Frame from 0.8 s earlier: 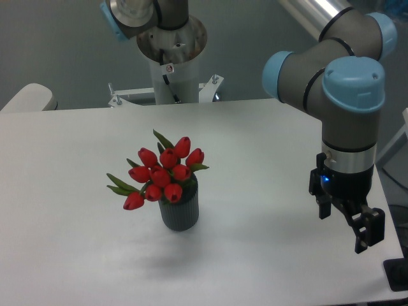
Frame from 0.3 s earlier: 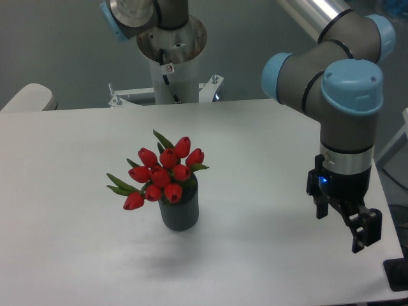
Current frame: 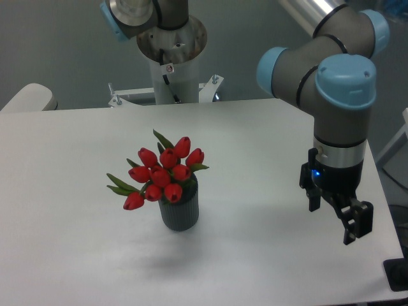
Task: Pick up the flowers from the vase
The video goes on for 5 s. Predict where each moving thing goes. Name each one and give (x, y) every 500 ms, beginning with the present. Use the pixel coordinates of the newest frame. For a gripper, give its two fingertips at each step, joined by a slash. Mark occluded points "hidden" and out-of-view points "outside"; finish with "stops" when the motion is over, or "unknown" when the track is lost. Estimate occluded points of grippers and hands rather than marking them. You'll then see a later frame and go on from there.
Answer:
red tulip bouquet: (163, 174) (163, 174) (163, 174) (163, 174) (163, 174) (163, 174) (163, 174) (164, 173) (167, 169) (170, 165) (173, 158)
gripper: (352, 241)/(318, 211) (324, 215)/(291, 188) (280, 194)/(249, 167) (239, 191)/(209, 164) (217, 186)/(189, 158) (202, 191)/(174, 162) (187, 195)/(162, 166) (176, 196)/(161, 178) (177, 195)/(168, 185) (179, 194)/(170, 184) (180, 180)/(169, 170)

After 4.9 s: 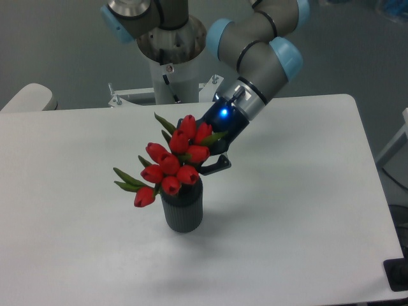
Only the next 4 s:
red tulip bouquet: (173, 161) (176, 147) (179, 131) (180, 112) (231, 126) (303, 176) (326, 205) (325, 215) (324, 217)
gripper: (180, 181)/(169, 171) (183, 173)/(171, 162) (184, 161)/(171, 150) (187, 143)/(172, 132) (233, 156)/(216, 146) (300, 204)/(284, 194) (325, 227)/(308, 218) (320, 233)/(304, 223) (319, 233)/(303, 224)

